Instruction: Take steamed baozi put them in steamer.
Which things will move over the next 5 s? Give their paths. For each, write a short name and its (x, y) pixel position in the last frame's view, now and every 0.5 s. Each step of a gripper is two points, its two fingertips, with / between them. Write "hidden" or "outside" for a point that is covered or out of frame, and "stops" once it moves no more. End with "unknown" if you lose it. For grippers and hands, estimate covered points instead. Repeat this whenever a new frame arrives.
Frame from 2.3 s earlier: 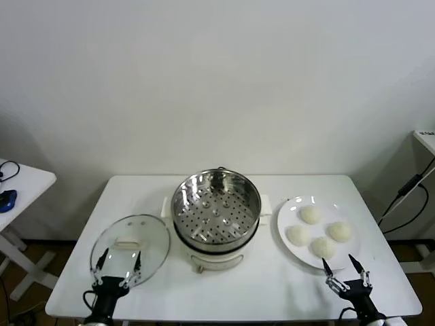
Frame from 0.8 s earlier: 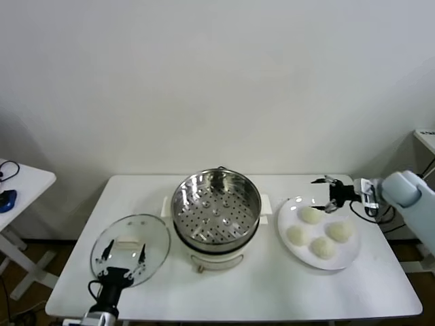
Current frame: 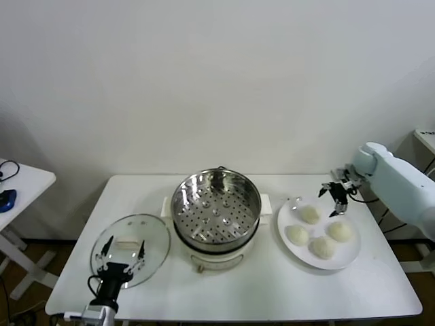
white baozi: (311, 215) (311, 215) (310, 214) (309, 213) (306, 200) (285, 176) (251, 163) (235, 178) (218, 192) stops
robot's right gripper: (317, 199)/(326, 220) (309, 204)/(318, 224) (306, 205)/(314, 225) (306, 206)/(313, 223) (303, 192)/(311, 209) (272, 157)/(286, 172) (226, 165)/(247, 173) (209, 184)/(230, 187) (209, 193)/(229, 195) (208, 197)/(232, 199) (212, 189)/(237, 190)

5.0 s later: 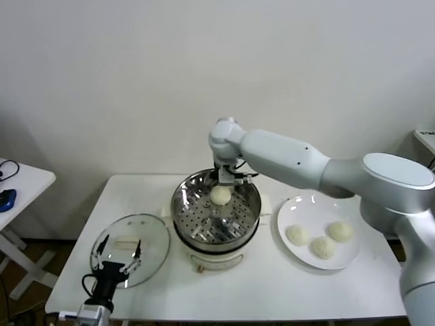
white baozi: (298, 235) (298, 235) (298, 235) (298, 235) (298, 235) (297, 235) (296, 233) (294, 216) (261, 191) (221, 176) (197, 202)
robot's right gripper: (212, 189)/(237, 190) (253, 172)/(275, 187) (295, 188)/(309, 210) (300, 212)/(311, 234) (295, 222)/(304, 244) (292, 225)/(300, 247) (292, 225)/(299, 244) (290, 206)/(296, 225) (261, 164)/(267, 183) (209, 173)/(215, 193) (191, 198)/(198, 217)

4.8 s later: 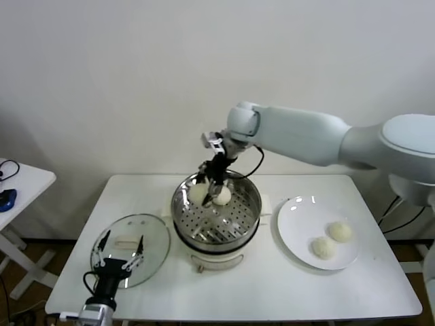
white baozi: (199, 194) (197, 208) (199, 212) stops
robot's right gripper: (194, 191)/(201, 210) (192, 204)/(199, 222) (194, 206)/(202, 225) (193, 205)/(204, 227) (215, 187)/(228, 209) (276, 188)/(290, 211) (311, 214)/(326, 238) (317, 233)/(331, 256) (316, 238)/(330, 261) (316, 239)/(329, 260) (314, 238)/(326, 257)

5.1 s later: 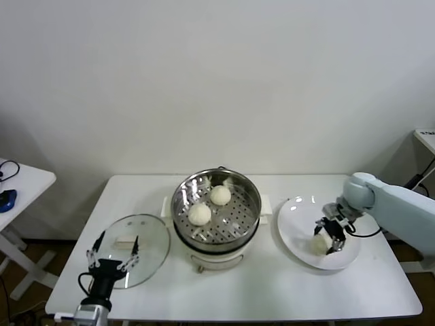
white baozi: (322, 244) (301, 213) (273, 177) (254, 196) (234, 216) (218, 232) stops
robot's right gripper: (313, 236)/(325, 255) (293, 196)/(308, 213) (257, 176)/(280, 185) (220, 205)/(244, 205) (210, 232)/(233, 228) (206, 239)/(229, 235) (206, 240)/(229, 236) (203, 237)/(231, 233) (212, 210)/(241, 211) (269, 182)/(292, 200) (320, 196)/(335, 218)

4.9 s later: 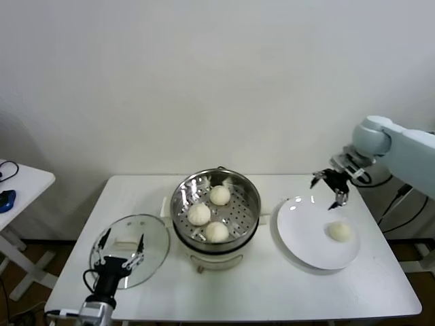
white baozi: (340, 232) (340, 232) (340, 232) (340, 231) (339, 231) (327, 213) (305, 187) (263, 176) (237, 192) (234, 206) (237, 209)
robot's left gripper: (109, 231)/(140, 236) (107, 233)/(139, 238) (108, 234)/(139, 238) (107, 234)/(138, 238) (106, 234)/(137, 238) (107, 234)/(138, 238) (111, 230)/(142, 234) (117, 224)/(148, 229) stops
robot's right gripper: (313, 191)/(329, 213) (337, 213)/(350, 235) (339, 220)/(351, 242) (334, 221)/(345, 242) (335, 223)/(344, 241) (331, 215)/(338, 234) (301, 175)/(305, 192) (260, 169)/(263, 187) (234, 188)/(237, 205) (232, 202)/(236, 219) (237, 203)/(242, 220)

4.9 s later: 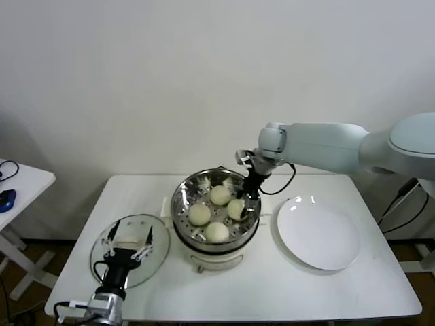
robot's left gripper: (118, 223)/(149, 228) (121, 221)/(152, 226) (117, 222)/(148, 227) (110, 218)/(142, 223) (113, 218)/(144, 223) (106, 216)/(137, 224) (105, 218)/(124, 234) (116, 226)/(123, 244) (121, 227)/(124, 245) (123, 222)/(126, 239) (122, 218)/(126, 234)
robot's right gripper: (236, 203)/(241, 220) (238, 201)/(243, 222) (233, 194)/(239, 216) (236, 174)/(240, 199) (251, 154)/(244, 179) (285, 155)/(266, 174) (316, 186)/(292, 195) (327, 194)/(302, 202) (330, 197)/(305, 204) (332, 198)/(306, 205) (329, 200)/(303, 207)

